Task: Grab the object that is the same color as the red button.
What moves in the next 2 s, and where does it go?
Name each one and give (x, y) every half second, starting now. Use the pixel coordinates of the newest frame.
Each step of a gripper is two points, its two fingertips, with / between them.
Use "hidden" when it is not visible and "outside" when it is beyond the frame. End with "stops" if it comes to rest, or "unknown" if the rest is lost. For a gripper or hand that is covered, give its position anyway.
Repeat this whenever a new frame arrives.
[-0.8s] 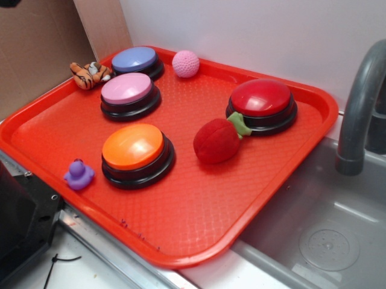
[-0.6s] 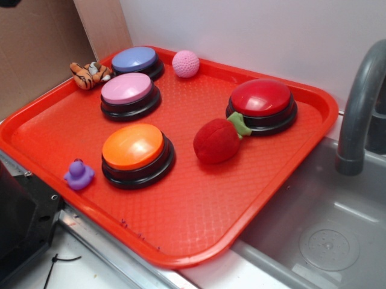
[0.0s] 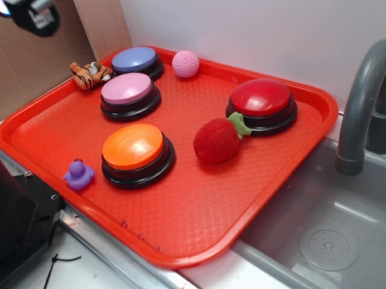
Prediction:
robot's right gripper: (16, 22)/(47, 37) (114, 66)/(147, 83) (172, 104)/(206, 124) (202, 136)/(235, 160) (204, 148)/(232, 169)

